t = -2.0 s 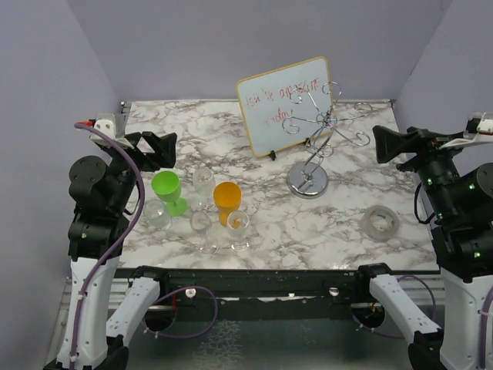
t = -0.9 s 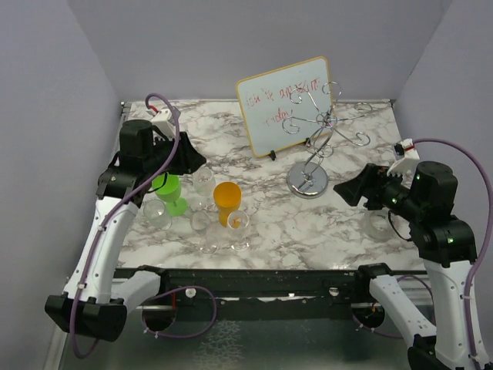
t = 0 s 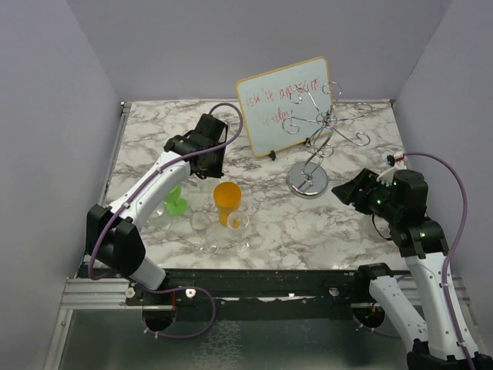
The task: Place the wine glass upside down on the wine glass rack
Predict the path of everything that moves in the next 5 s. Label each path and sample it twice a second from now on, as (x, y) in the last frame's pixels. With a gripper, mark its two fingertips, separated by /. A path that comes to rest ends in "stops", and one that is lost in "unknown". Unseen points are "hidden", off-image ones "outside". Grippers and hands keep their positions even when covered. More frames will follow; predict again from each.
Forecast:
clear wine glass: (207, 187) (217, 184) (250, 192) (286, 196) (302, 195) (309, 195) (312, 194) (317, 195) (324, 194) (337, 195) (342, 185)
robot's left gripper: (217, 175)/(220, 175) (222, 170)/(222, 170) (249, 173)/(249, 173) (285, 197)/(285, 197) (307, 195)/(307, 195) (313, 197)/(313, 197) (316, 198)/(316, 198) (317, 200)/(320, 201) (283, 196)/(301, 205) (282, 184)/(304, 195) (268, 161)/(296, 169)
robot's right gripper: (334, 189)/(346, 194) (333, 187)/(352, 199) (325, 191)/(332, 208) (324, 195)/(322, 210) (326, 194)/(323, 207) (327, 189)/(325, 196) (327, 185)/(325, 190) (326, 187)/(326, 189) (334, 181)/(334, 182) (343, 183)/(344, 183) (342, 176)/(343, 176)

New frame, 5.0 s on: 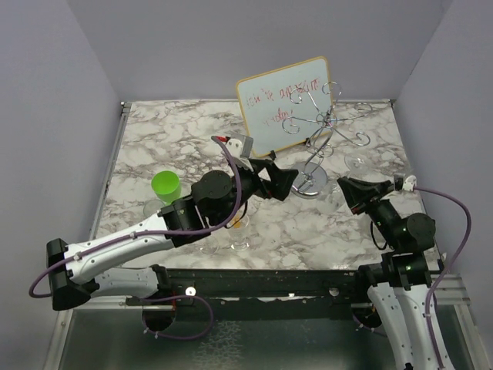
clear wine glass: (343, 186) (332, 175) (328, 170) (321, 168) (315, 169) (312, 170) (316, 173) (317, 171) (317, 168) (319, 163) (320, 161)
robot's left gripper: (269, 161)/(297, 170) (249, 155)/(276, 160) (250, 158)/(277, 163) (250, 158)/(276, 162) (250, 160)/(275, 164) (249, 160)/(275, 164) (249, 159)/(274, 164) (250, 160)/(275, 166) (246, 162)/(272, 169) (240, 181)/(260, 188) (241, 195)/(250, 197)
robot's right gripper: (342, 177)/(343, 176) (335, 162)/(337, 161) (331, 156)/(332, 155) (325, 153)/(326, 152) (317, 156)/(318, 156) (312, 159)/(313, 158) (319, 161)/(320, 160) (320, 161)/(324, 159) (321, 174)/(335, 169) (334, 183)/(350, 184) (335, 189)/(350, 195)

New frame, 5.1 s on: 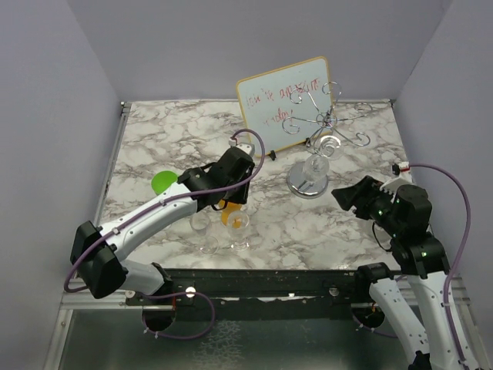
orange wine glass: (230, 202) (236, 201) (233, 158) (261, 125) (295, 93) (326, 88) (344, 92) (355, 94) (355, 96) (347, 93) (343, 96)
robot's left gripper: (240, 194)/(247, 196) (247, 194)/(247, 194) (240, 157)/(240, 157) (237, 111)/(237, 111) (261, 80)/(261, 80) (323, 99)/(323, 99) (333, 104)/(333, 104) (336, 103)/(336, 103) (335, 108)/(335, 108) (326, 102)/(326, 102) (319, 112)/(319, 112)
robot's right gripper: (335, 190)/(349, 196) (339, 190)/(351, 196) (348, 178)/(361, 182) (345, 147)/(360, 144) (349, 114)/(353, 111) (367, 96)/(356, 97) (377, 88)/(371, 88) (377, 88)/(371, 87) (383, 89)/(371, 87) (407, 111)/(381, 108) (415, 98)/(388, 101)

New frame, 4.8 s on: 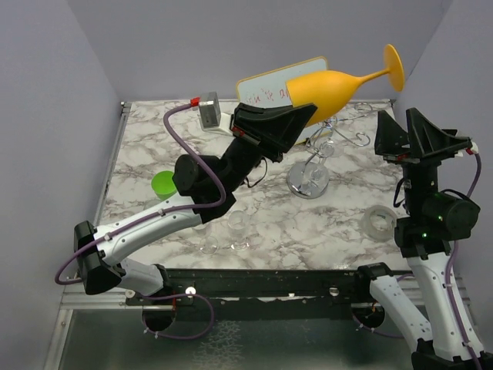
orange wine glass: (340, 89) (346, 104) (345, 113) (336, 119) (338, 106) (335, 68) (321, 61) (313, 75) (310, 92) (315, 102) (325, 100)
robot's left gripper: (315, 103)/(315, 103) (320, 117)/(320, 117) (319, 126)/(319, 127) (298, 130)/(307, 147) (254, 126)/(271, 146) (243, 141)/(269, 154) (236, 152)/(265, 162) (237, 154)/(266, 164) (237, 157)/(266, 166) stops
robot's right gripper: (410, 105)/(383, 107) (407, 95)/(387, 98) (399, 102)/(399, 102) (387, 113)/(387, 113) (380, 106)/(380, 106) (361, 57)/(360, 57) (334, 51)/(334, 51) (318, 63)/(318, 63) (317, 78)/(317, 78) (322, 85)/(322, 85) (334, 84)/(334, 84)

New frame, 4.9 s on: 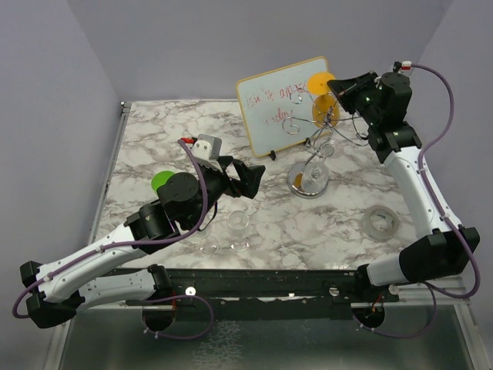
orange wine glass: (324, 100) (333, 98) (337, 95) (332, 103) (326, 106) stops
clear wine glass: (239, 229) (239, 229) (239, 229) (239, 229) (239, 229) (239, 229) (239, 229) (239, 229) (250, 224) (272, 219) (293, 217)
robot's left gripper: (235, 158)/(264, 166) (235, 158)/(264, 167) (235, 158)/(264, 167) (235, 158)/(264, 167) (235, 161)/(264, 170) (241, 173)/(263, 183) (250, 213)/(261, 222) (244, 226)/(254, 233) (251, 225)/(251, 225) (285, 215)/(285, 215) (291, 214)/(291, 214)
robot's right gripper: (332, 83)/(332, 83) (342, 84)/(342, 84) (344, 77)/(344, 77) (332, 81)/(333, 83) (332, 81)/(339, 91) (355, 93)/(364, 103) (374, 138)/(387, 147) (368, 155)/(381, 164) (365, 170)/(376, 180) (348, 198)/(354, 212) (326, 207)/(324, 222)

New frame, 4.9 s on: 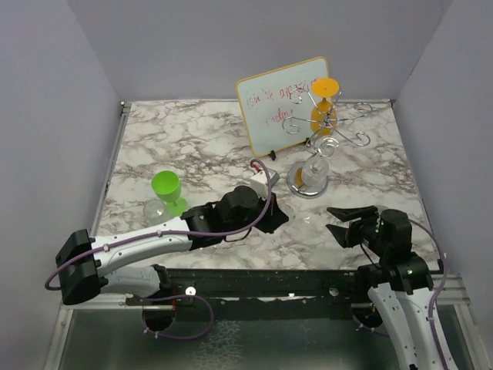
clear wine glass: (290, 219) (299, 212) (306, 206) (310, 205) (315, 202) (327, 208) (344, 201) (348, 183) (352, 164) (349, 155) (344, 156)
robot's left gripper: (288, 218)/(288, 218) (301, 204)/(301, 204) (309, 209)/(309, 209) (313, 212)/(313, 212) (309, 209)/(319, 216) (293, 202)/(313, 215) (277, 178)/(298, 185) (278, 174)/(296, 180) (274, 178)/(292, 182) (271, 180)/(289, 184) (269, 182)/(288, 185)
robot's right gripper: (330, 209)/(328, 224) (320, 200)/(318, 213) (319, 201)/(318, 206) (319, 200)/(317, 206) (318, 198)/(318, 199) (332, 196)/(333, 197) (349, 189)/(350, 189) (362, 173)/(362, 173) (359, 149)/(360, 150) (354, 143)/(355, 143) (346, 145)/(347, 145)

